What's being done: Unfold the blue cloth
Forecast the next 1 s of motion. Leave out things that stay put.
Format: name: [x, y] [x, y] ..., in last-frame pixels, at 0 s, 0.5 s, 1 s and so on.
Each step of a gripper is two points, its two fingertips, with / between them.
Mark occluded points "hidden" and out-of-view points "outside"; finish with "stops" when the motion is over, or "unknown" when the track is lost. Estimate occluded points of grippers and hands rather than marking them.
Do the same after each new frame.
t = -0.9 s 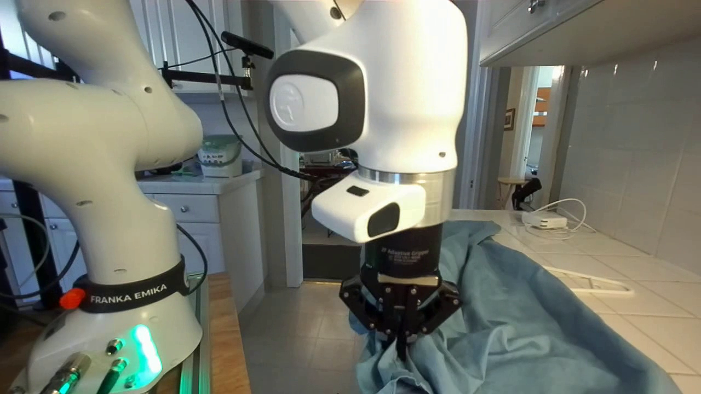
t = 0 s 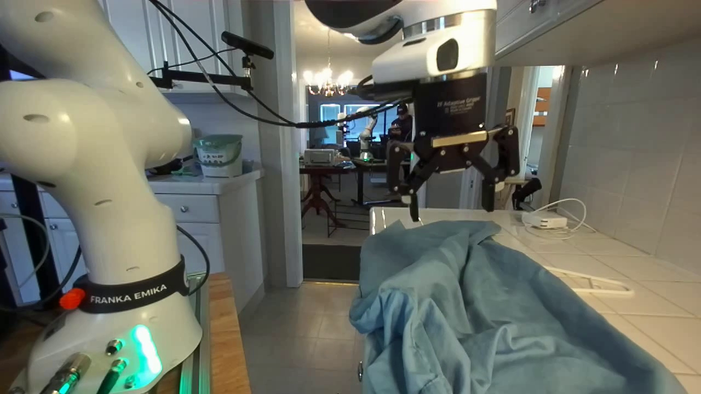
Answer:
gripper: [417, 223]/[485, 214] [443, 165]/[507, 158] [456, 148]/[521, 143]

